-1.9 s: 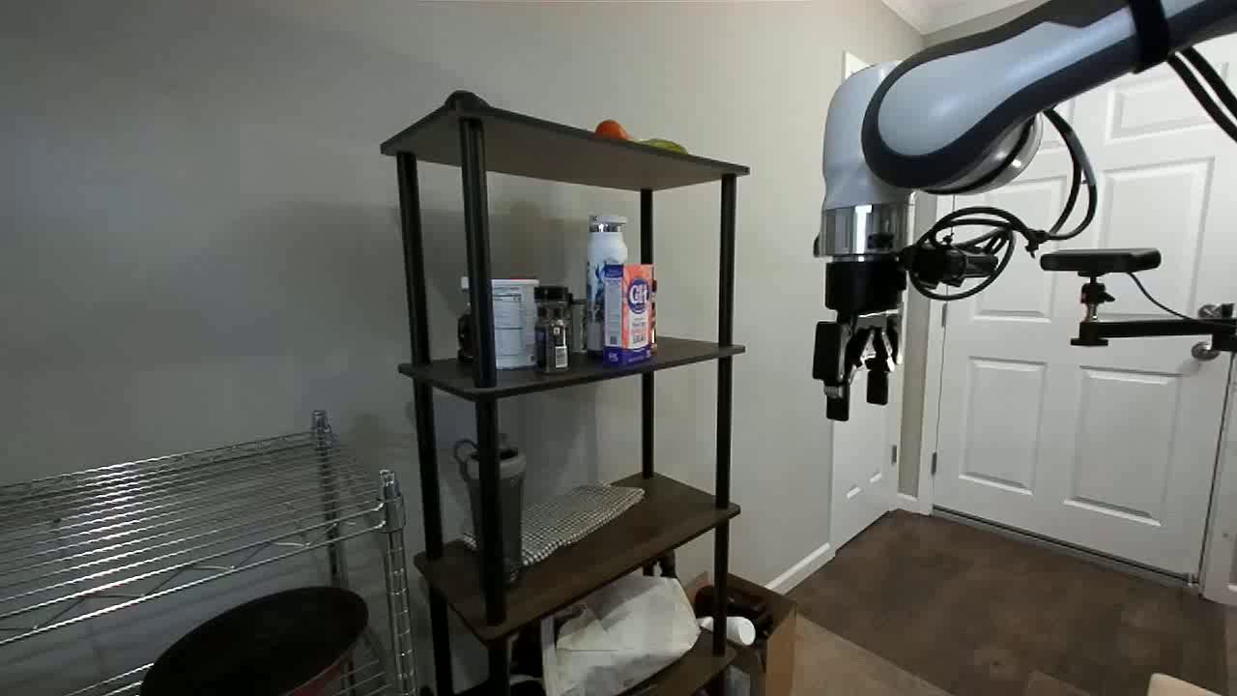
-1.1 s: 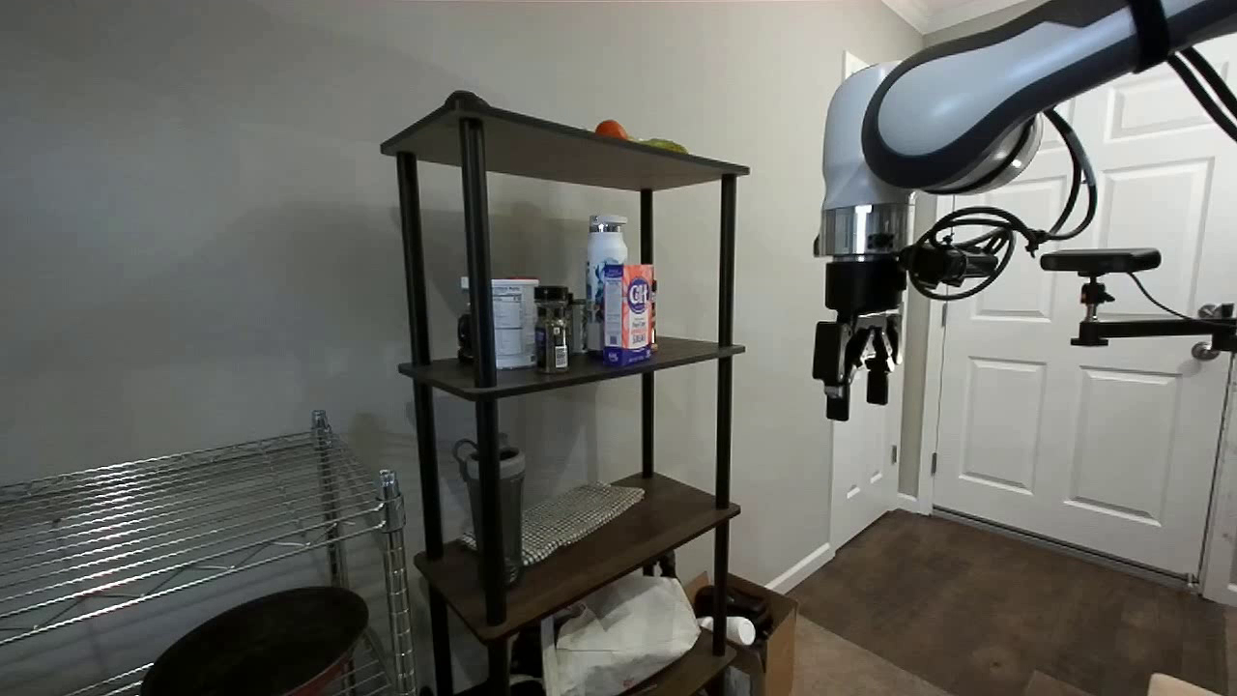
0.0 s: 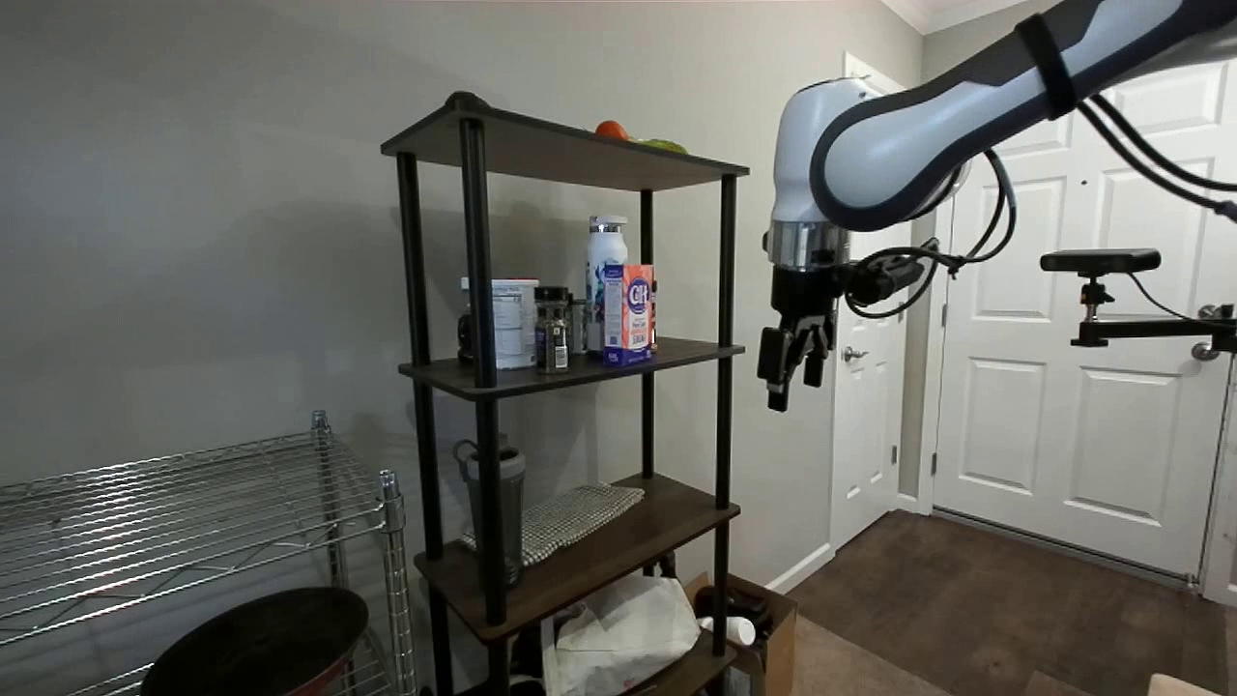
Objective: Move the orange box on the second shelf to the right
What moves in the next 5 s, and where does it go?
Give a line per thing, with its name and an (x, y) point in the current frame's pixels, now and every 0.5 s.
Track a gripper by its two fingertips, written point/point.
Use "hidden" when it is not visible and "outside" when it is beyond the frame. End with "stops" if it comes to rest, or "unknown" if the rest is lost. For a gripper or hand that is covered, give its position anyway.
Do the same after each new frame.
gripper: (813, 386)/(780, 408) (759, 353)/(724, 379) (753, 345)/(708, 366) (753, 344)/(707, 364) (723, 338)/(669, 346) (674, 318)/(618, 314) (645, 346)/(590, 346) (646, 321)/(593, 320) (653, 294)/(603, 288) stops

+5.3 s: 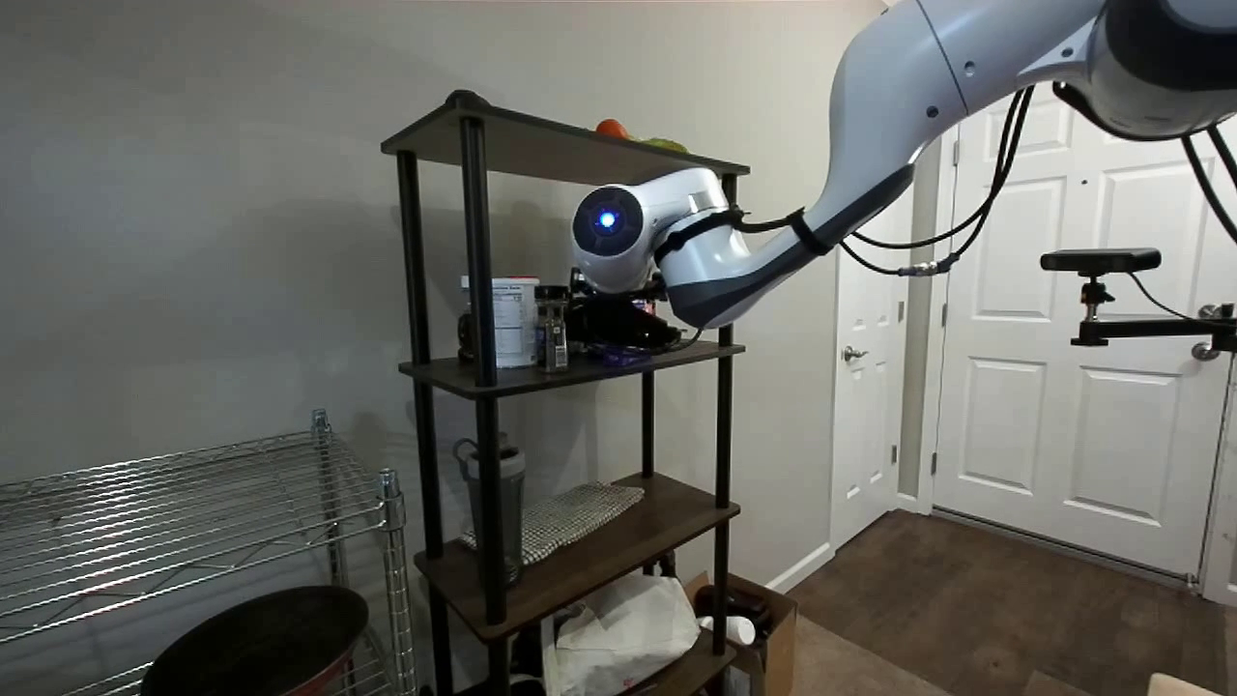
orange and blue sugar box: (628, 313) (628, 313) (628, 313) hidden hidden hidden hidden hidden hidden (717, 308) (711, 302)
gripper: (646, 297)/(595, 292) (643, 304)/(608, 301) (649, 310)/(596, 305) (647, 311)/(595, 307) (639, 315)/(594, 311) (636, 311)/(612, 309) (669, 302)/(646, 300) (741, 270)/(716, 268) (743, 287)/(718, 285) (724, 319)/(698, 320) (726, 311)/(702, 314)

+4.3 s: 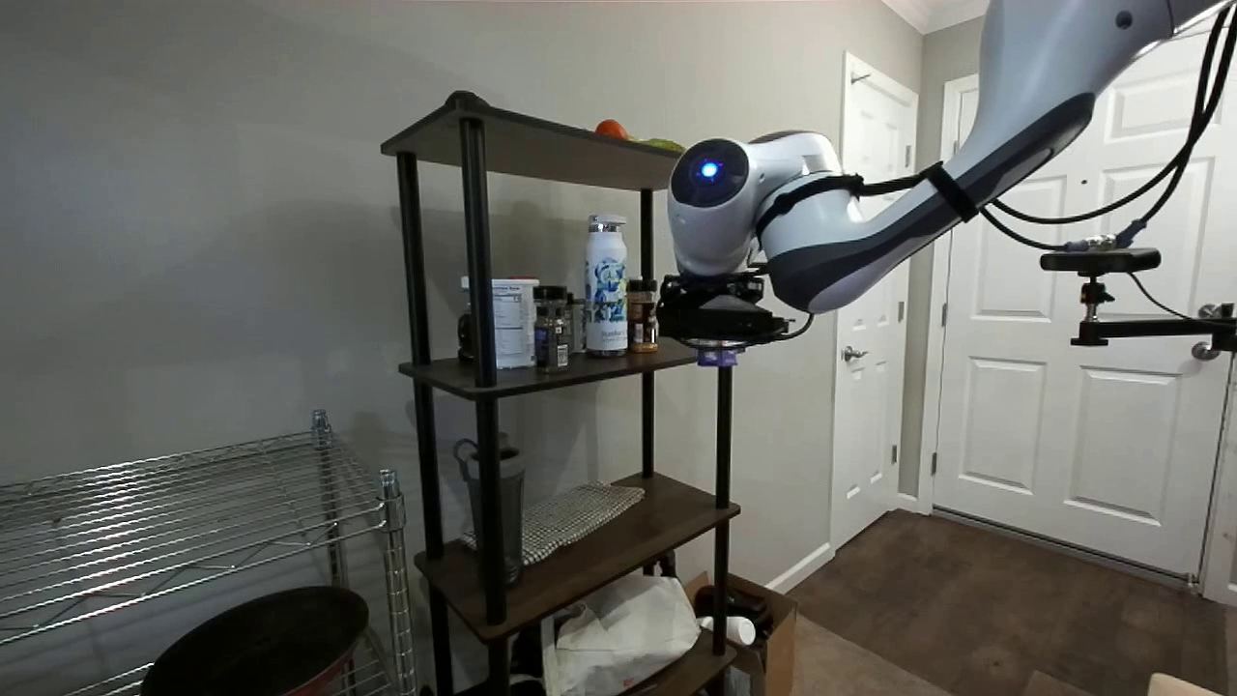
orange and blue sugar box: (719, 311) (714, 305) (708, 298) (703, 292) (700, 301) (689, 300) (696, 304) (703, 307) (696, 308) stops
gripper: (726, 310)/(700, 308) (727, 319)/(703, 322) (711, 294)/(688, 297) (706, 292)/(683, 294) (702, 302)/(680, 301) (689, 297)/(667, 298) (697, 302)/(676, 303) (708, 305)/(688, 304) (695, 305)/(675, 303) (696, 306)/(670, 303) (703, 311)/(660, 306)

